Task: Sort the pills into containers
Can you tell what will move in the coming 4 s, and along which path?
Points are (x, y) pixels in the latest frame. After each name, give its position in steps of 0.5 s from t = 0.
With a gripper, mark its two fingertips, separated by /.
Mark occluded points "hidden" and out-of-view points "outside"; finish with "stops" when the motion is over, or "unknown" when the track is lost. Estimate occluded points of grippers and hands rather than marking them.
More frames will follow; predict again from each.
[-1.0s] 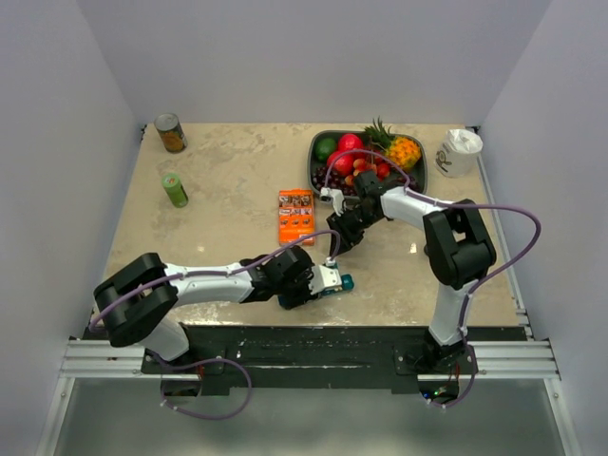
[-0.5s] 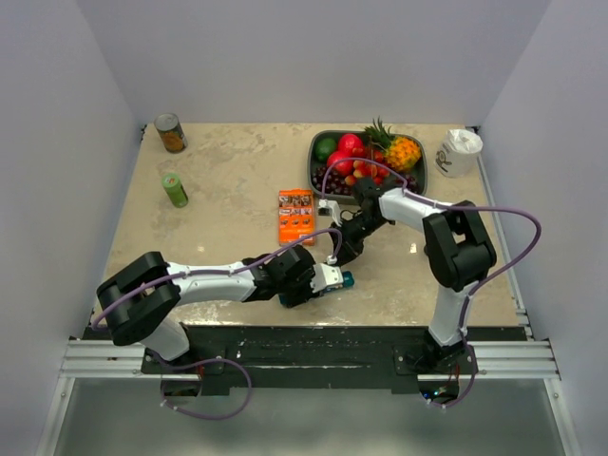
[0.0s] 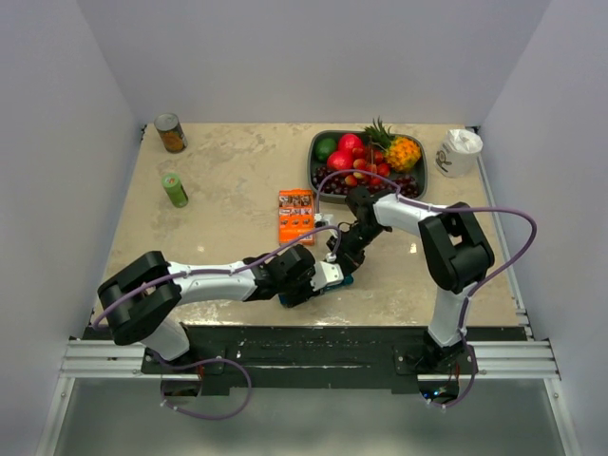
robot's left gripper: (301, 285)/(305, 298) (301, 284)/(306, 297) (301, 283)/(306, 297) (301, 283)/(306, 297) (302, 283)/(306, 296) (300, 279)/(307, 298) (299, 254)/(315, 285) (239, 205)/(270, 231) (238, 223)/(267, 247)
robot's right gripper: (337, 281)/(338, 279) (330, 266)/(331, 265) (336, 280)/(336, 279) (331, 265)/(331, 265) (337, 278)/(337, 278) (346, 253)/(348, 248) (370, 239)/(377, 224) (410, 194)/(445, 177) (419, 181)/(458, 170)

